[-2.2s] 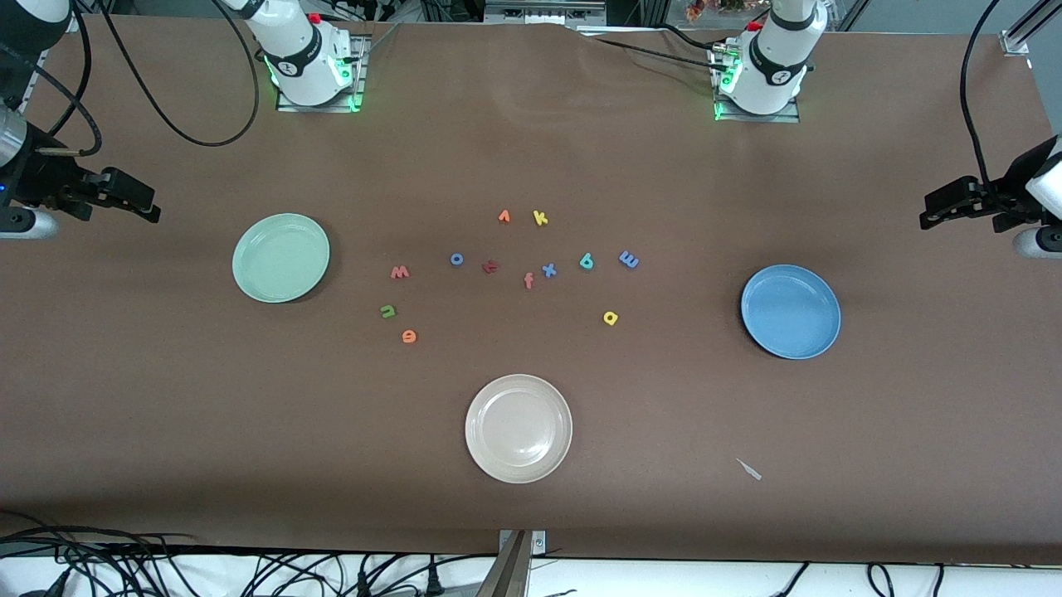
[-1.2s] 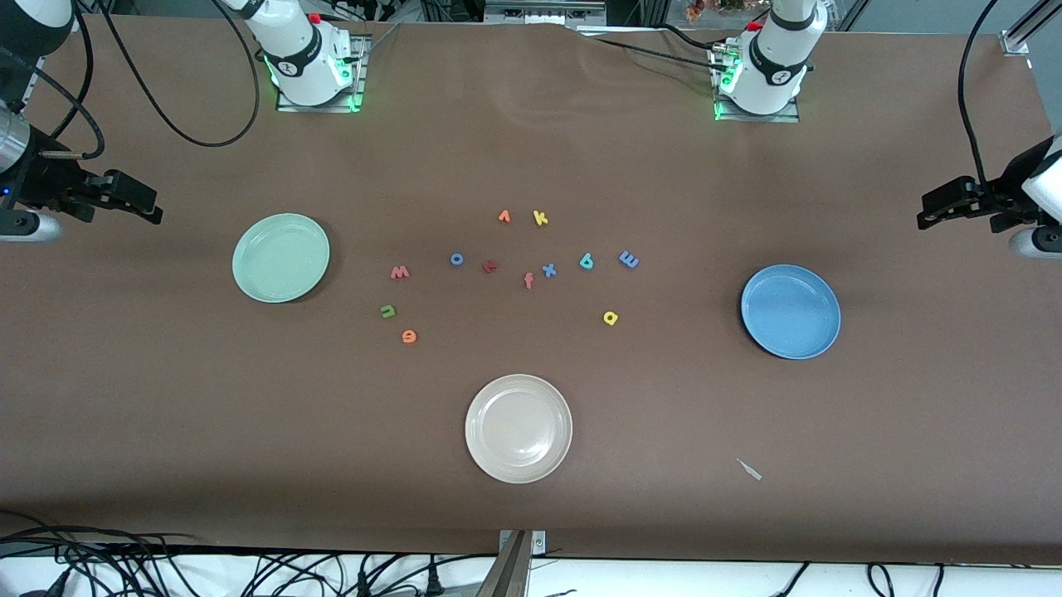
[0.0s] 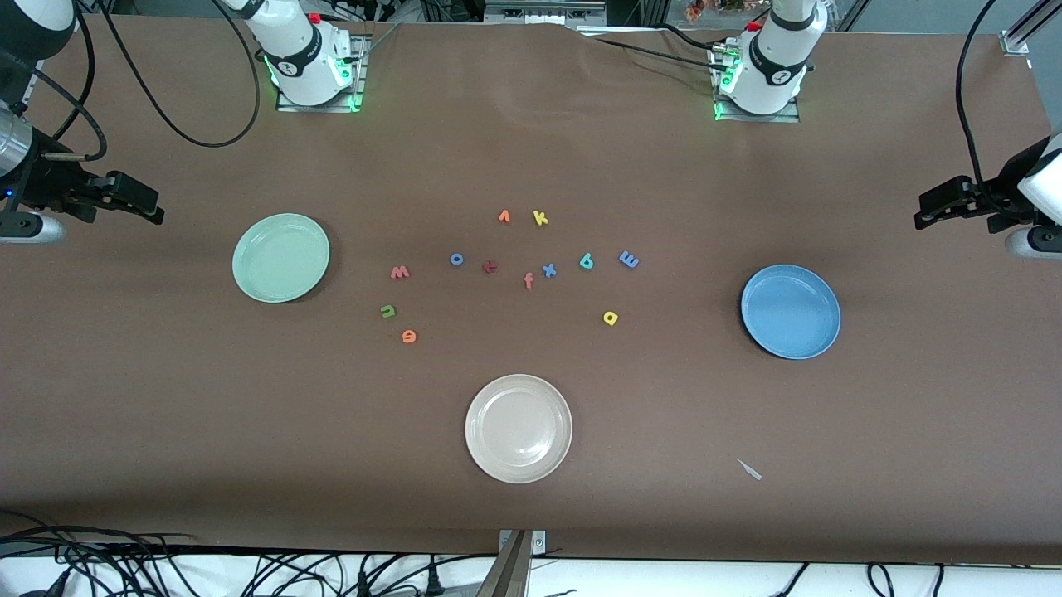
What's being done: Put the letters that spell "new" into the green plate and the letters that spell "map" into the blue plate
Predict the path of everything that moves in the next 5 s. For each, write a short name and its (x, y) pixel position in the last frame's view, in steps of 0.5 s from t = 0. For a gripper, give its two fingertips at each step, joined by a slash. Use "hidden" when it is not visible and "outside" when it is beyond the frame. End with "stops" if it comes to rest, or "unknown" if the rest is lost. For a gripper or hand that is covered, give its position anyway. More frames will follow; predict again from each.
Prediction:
robot's right gripper: (97, 217)/(159, 218) (97, 217)/(159, 218) (98, 216)/(159, 218) (100, 213)/(161, 215) (100, 213)/(161, 214) (100, 213)/(161, 214) (100, 222)/(161, 224) (102, 225)/(163, 227) (103, 231)/(164, 233) (105, 234)/(166, 236) (119, 242)/(180, 242)

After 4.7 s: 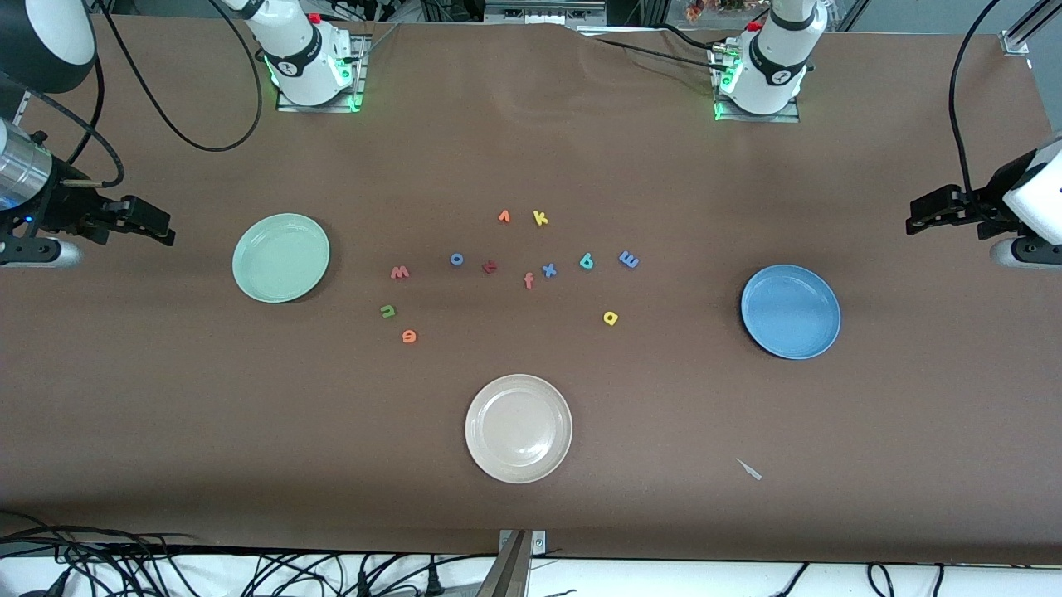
robot's left gripper: (909, 227)/(976, 232) (908, 228)/(975, 232) (906, 229)/(972, 234) (902, 231)/(967, 236) (898, 233)/(963, 238) (897, 233)/(962, 239) (889, 234)/(954, 240) (856, 238)/(919, 244) (824, 243)/(886, 248) (743, 265)/(801, 267) (661, 285)/(712, 283)
robot's right gripper: (109, 238)/(170, 239) (121, 242)/(181, 242) (124, 243)/(184, 243) (126, 244)/(185, 244) (126, 244)/(185, 244) (126, 243)/(186, 244) (179, 233)/(234, 246) (230, 236)/(281, 252) (281, 251)/(324, 277) (343, 282)/(367, 307) (378, 299)/(395, 323)

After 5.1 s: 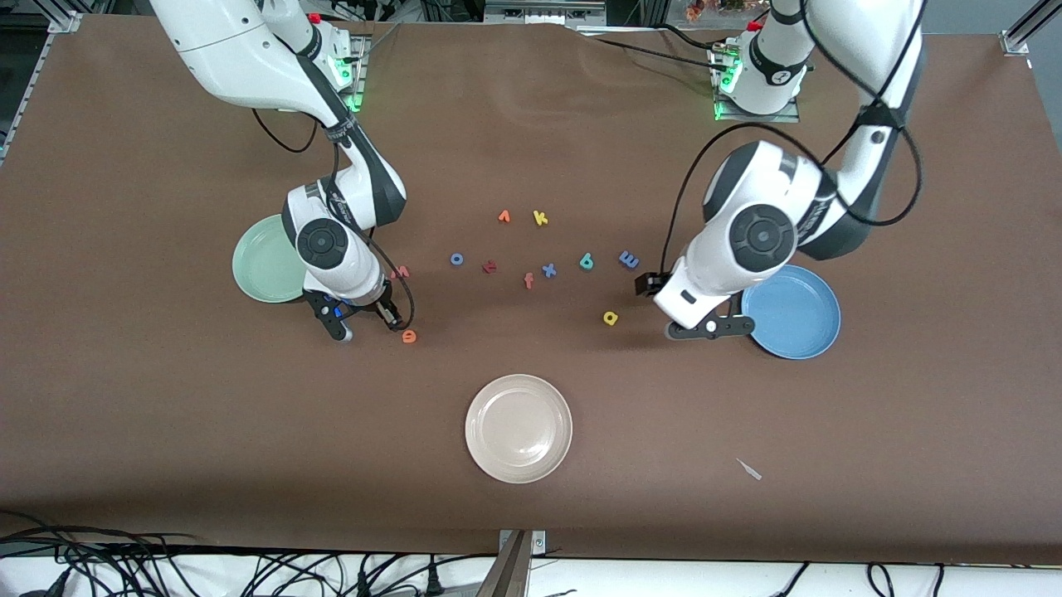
robot's left gripper: (647, 291)/(696, 288) (598, 311)/(642, 304) (590, 320)/(631, 312) (592, 319)/(625, 313) (595, 319)/(622, 314) (599, 319)/(620, 315) (600, 319)/(619, 315) (602, 319)/(616, 315) (602, 319)/(616, 316) (621, 322)/(636, 319) (694, 318)/(709, 319)
robot's right gripper: (380, 299)/(396, 322) (383, 302)/(393, 316) (369, 305)/(376, 314) (278, 273)/(288, 281) (273, 255)/(295, 269) (281, 281)/(320, 301) (364, 315)/(400, 338) (394, 315)/(416, 349) (407, 324)/(423, 355) (412, 339)/(418, 351) (402, 343)/(408, 354)

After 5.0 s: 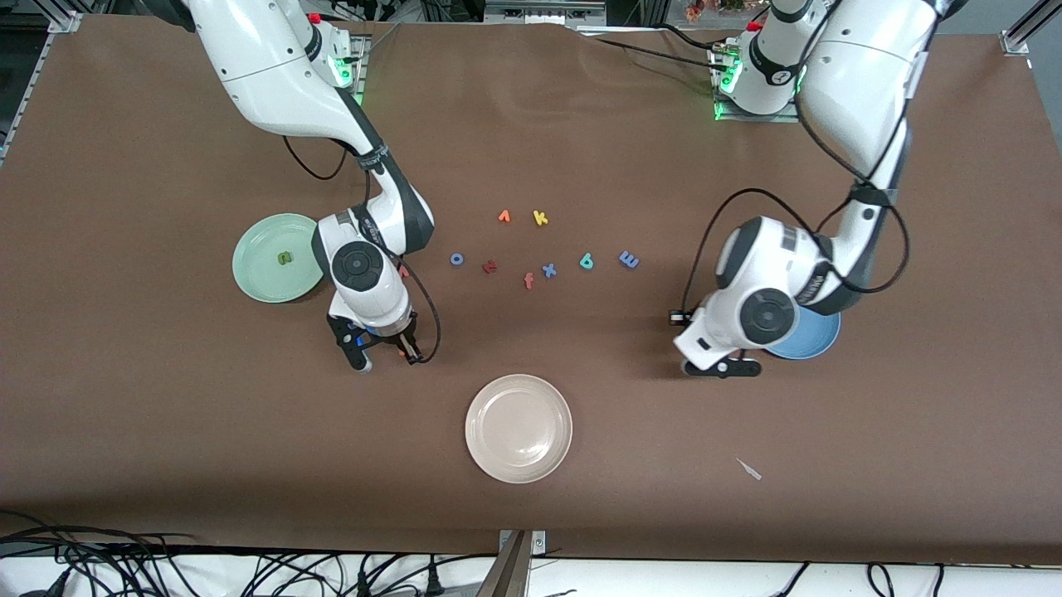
orange letter e: (405, 347) (370, 342) hidden hidden (312, 254) (312, 254) (312, 254) (312, 254) hidden (312, 254) (312, 254)
pink letter w: (400, 272) (400, 272) (400, 272) (400, 272) (400, 272) hidden hidden (400, 272) (359, 280) hidden hidden
robot's left gripper: (687, 318)/(703, 319) (760, 314)/(776, 317) (764, 307)/(780, 310) (752, 302)/(792, 310) (686, 282)/(729, 280) (637, 262)/(676, 248) (623, 262)/(654, 237) (614, 270)/(642, 243) (610, 268)/(636, 242) stops
robot's right gripper: (405, 343)/(411, 353) (323, 312)/(333, 322) (293, 247)/(303, 256) (281, 233)/(309, 259) (339, 244)/(364, 274) (388, 246)/(404, 279) (391, 258)/(404, 288) (395, 268)/(403, 285) (368, 284)/(374, 294) (266, 266)/(277, 273) (246, 263)/(261, 270)

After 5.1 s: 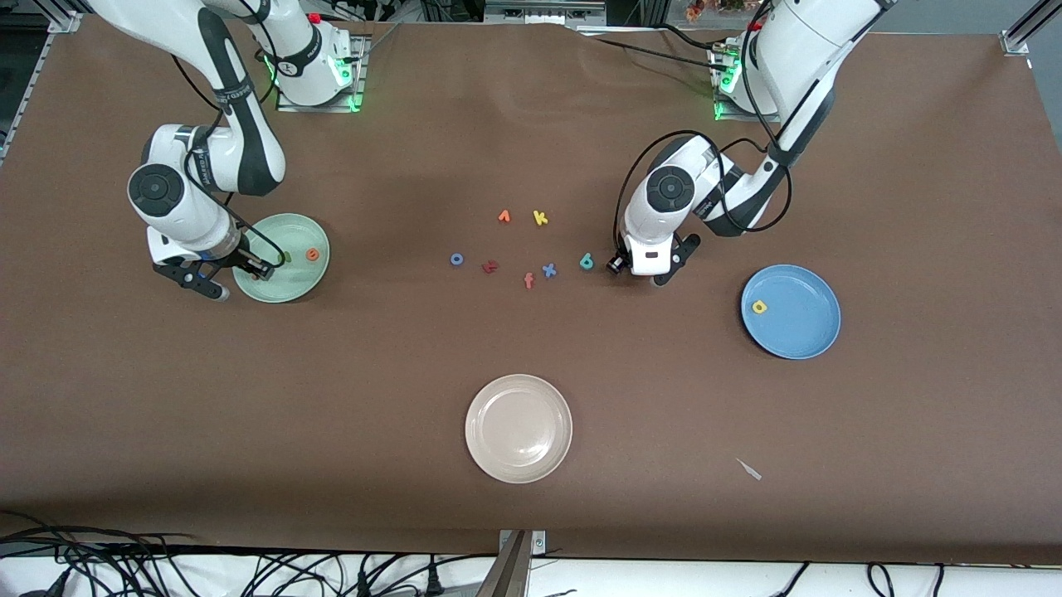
robot's left gripper: (615, 268)/(632, 249) (617, 266)/(629, 252) (620, 263)/(628, 254) (634, 264)/(642, 255) (684, 282)/(695, 275) (752, 294)/(766, 291) (765, 297)/(788, 298) (701, 298)/(747, 295) (634, 282)/(678, 274) (597, 267)/(638, 256) (579, 267)/(618, 257)
robot's right gripper: (242, 264)/(263, 275) (209, 268)/(255, 282) (175, 260)/(233, 266) (168, 260)/(229, 264) (115, 229)/(177, 233) (93, 205)/(158, 203) (99, 200)/(163, 198) stops

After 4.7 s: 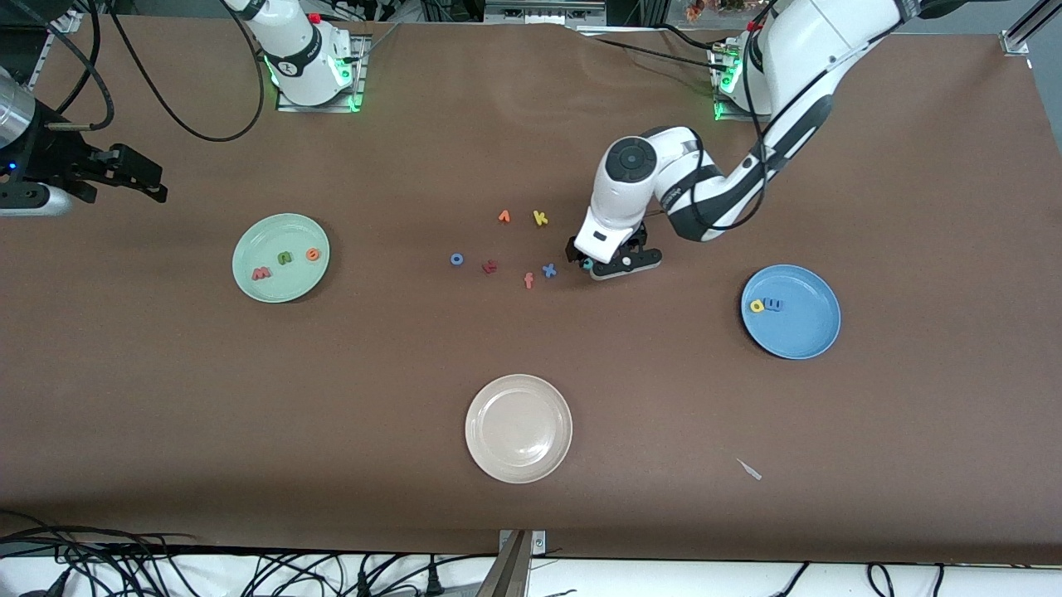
robot's left gripper: (582, 262)/(623, 253) (575, 269)/(612, 259) (570, 265)/(602, 257) (572, 264)/(600, 257) (574, 263)/(595, 257) (577, 263)/(590, 259) (582, 265)/(595, 261) (617, 276)/(631, 272) (698, 292)/(712, 291) (786, 302)/(800, 305) (783, 299)/(815, 308)
robot's right gripper: (98, 197)/(162, 197) (98, 197)/(162, 197) (101, 199)/(165, 198) (99, 202)/(164, 202) (98, 213)/(162, 212) (100, 231)/(164, 230) stops

